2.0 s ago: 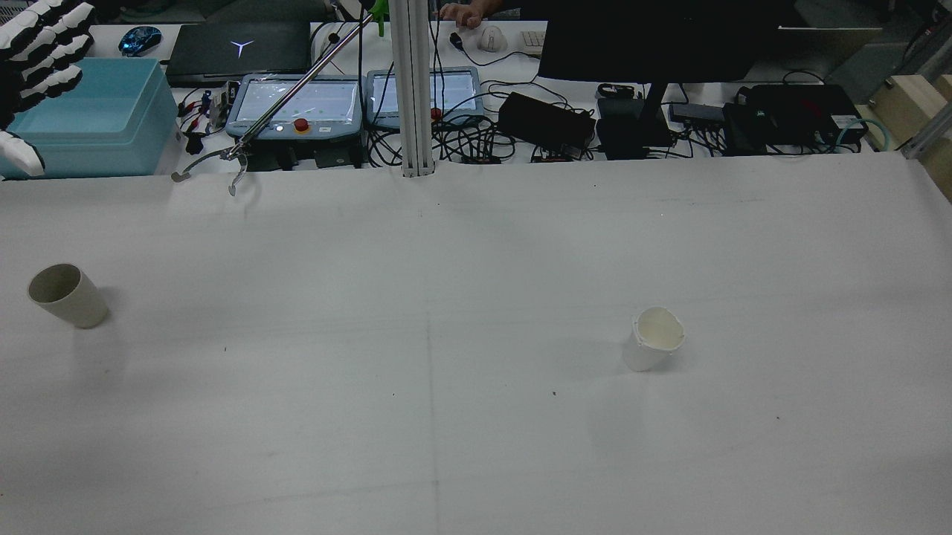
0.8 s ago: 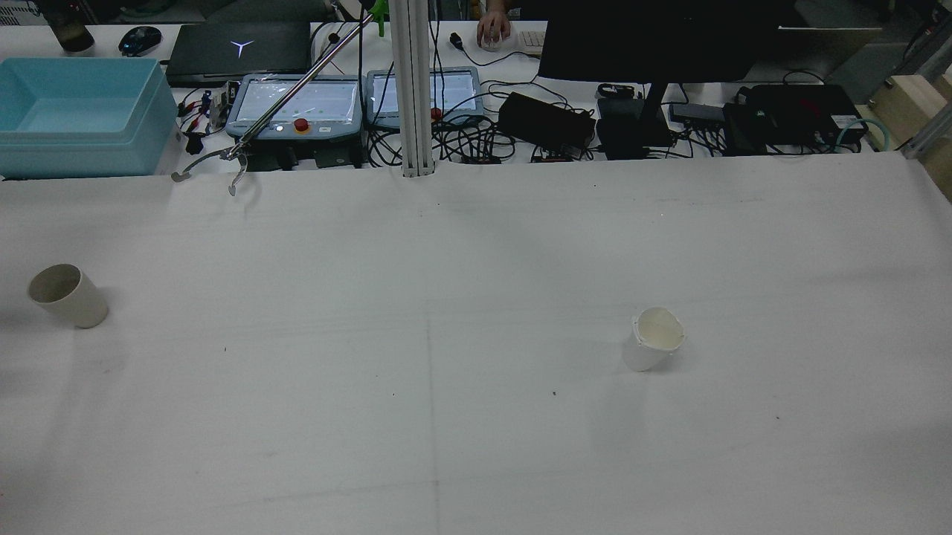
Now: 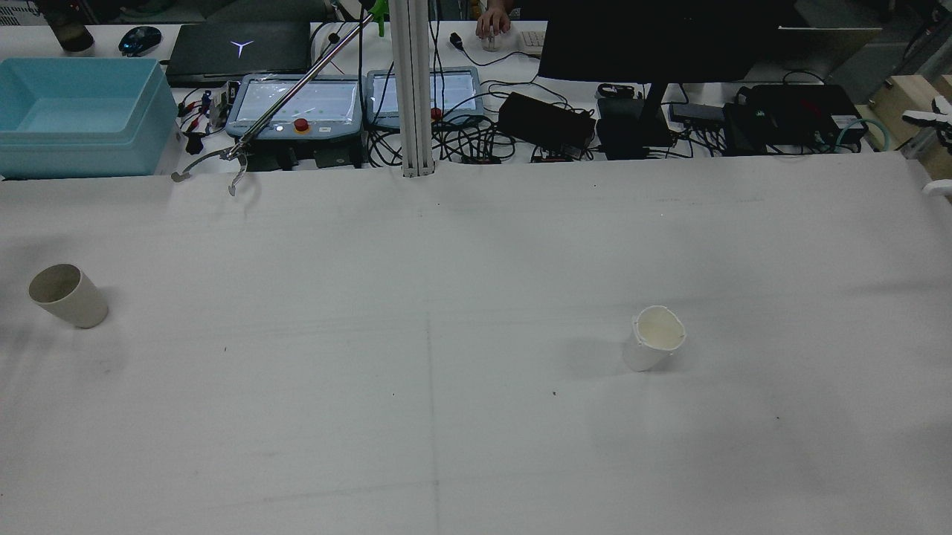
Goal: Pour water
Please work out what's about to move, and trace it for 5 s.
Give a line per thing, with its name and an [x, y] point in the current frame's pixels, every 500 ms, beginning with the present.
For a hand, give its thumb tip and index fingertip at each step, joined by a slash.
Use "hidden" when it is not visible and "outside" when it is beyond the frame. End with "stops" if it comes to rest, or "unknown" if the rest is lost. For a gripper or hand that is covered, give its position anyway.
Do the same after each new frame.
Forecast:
beige cup: [68, 296] [68, 296] [69, 296] [70, 296] [74, 294] [73, 295] [60, 296] [35, 286] [22, 287] [13, 290] [4, 294]
left robot hand: outside [2, 345]/[26, 224] [42, 347]/[66, 216] [64, 353]/[87, 226] [77, 358]/[103, 235] [82, 353]/[104, 246] [82, 338]/[91, 279] [53, 321]/[70, 271] [38, 319]/[54, 272] [27, 321]/[39, 276] [16, 322]/[25, 279]
right robot hand: [924, 190]/[903, 114] [921, 181]/[895, 111] [918, 169]/[892, 100] [914, 169]/[888, 102] [905, 174]/[881, 106] [903, 177]/[878, 109] [902, 176]/[876, 110] [893, 170]/[867, 104] [837, 187]/[812, 121] [772, 208]/[746, 144] [706, 229]/[681, 167]

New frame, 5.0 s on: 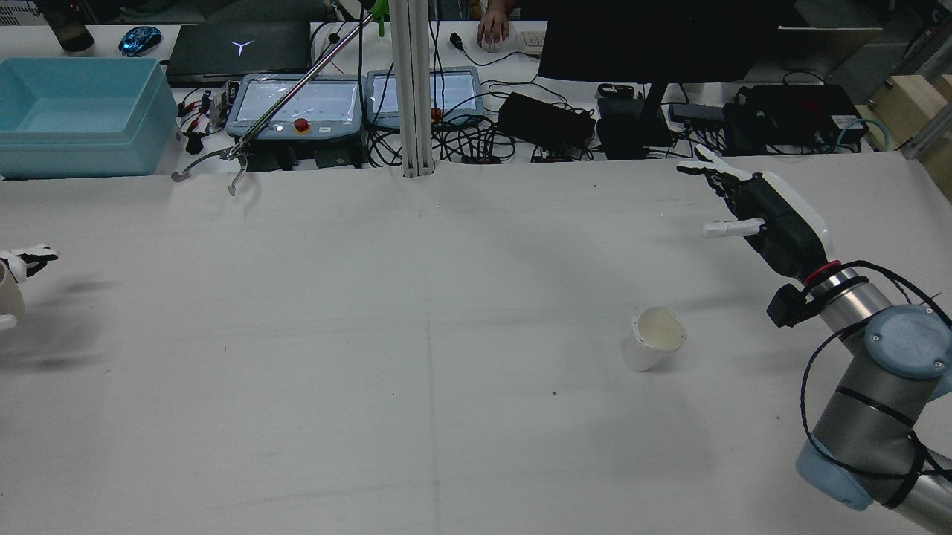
white paper cup: [654, 337] [654, 337] [654, 337] [654, 337] [654, 337] [654, 337] [654, 337] [654, 337] [660, 333] [676, 322] [704, 296]
left robot hand: [15, 322]/[24, 279] [0, 327]/[7, 281] [0, 327]/[0, 278] [0, 327]/[0, 277] [0, 327]/[0, 277] [0, 328]/[0, 278] [0, 328]/[0, 278] [0, 328]/[0, 278] [0, 328]/[0, 278] [0, 327]/[0, 277] [0, 320]/[4, 269]
right robot hand: [702, 230]/[677, 168] [657, 250]/[651, 176] [652, 270]/[644, 184] [687, 320]/[678, 235] [684, 343]/[677, 259] [661, 351]/[656, 268] [648, 357]/[643, 276] [640, 362]/[634, 284] [636, 358]/[635, 291] [649, 341]/[659, 294] [674, 313]/[692, 275]

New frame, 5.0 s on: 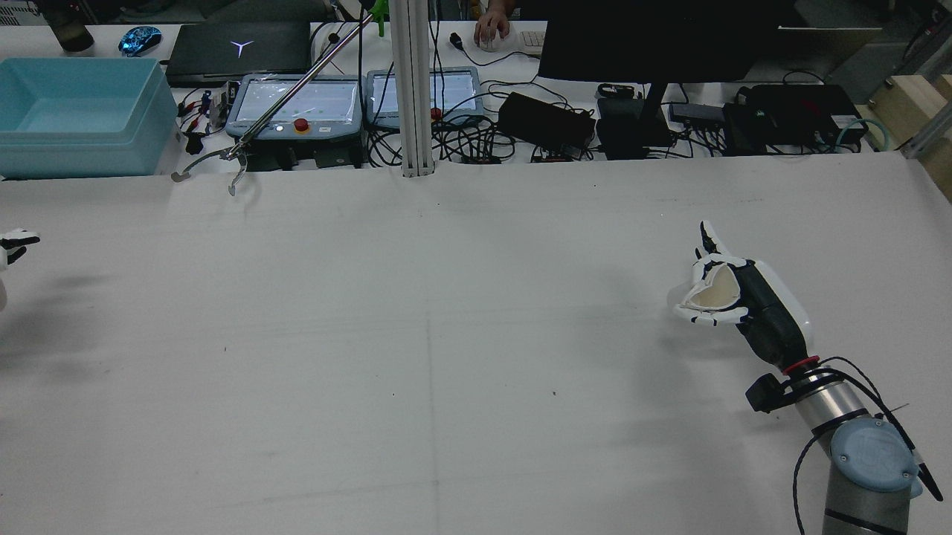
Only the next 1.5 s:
beige cup: [0, 293] [142, 239] [288, 263] [405, 314]
white paper cup: [707, 293] [738, 248] [737, 240] [732, 233]
left robot hand: [0, 320]/[4, 267] [150, 293]/[180, 233] [289, 327]/[322, 263] [400, 377]/[434, 308]
right robot hand: [677, 311]/[695, 272] [703, 266]/[727, 229] [700, 258]/[727, 221] [695, 251]/[721, 215]

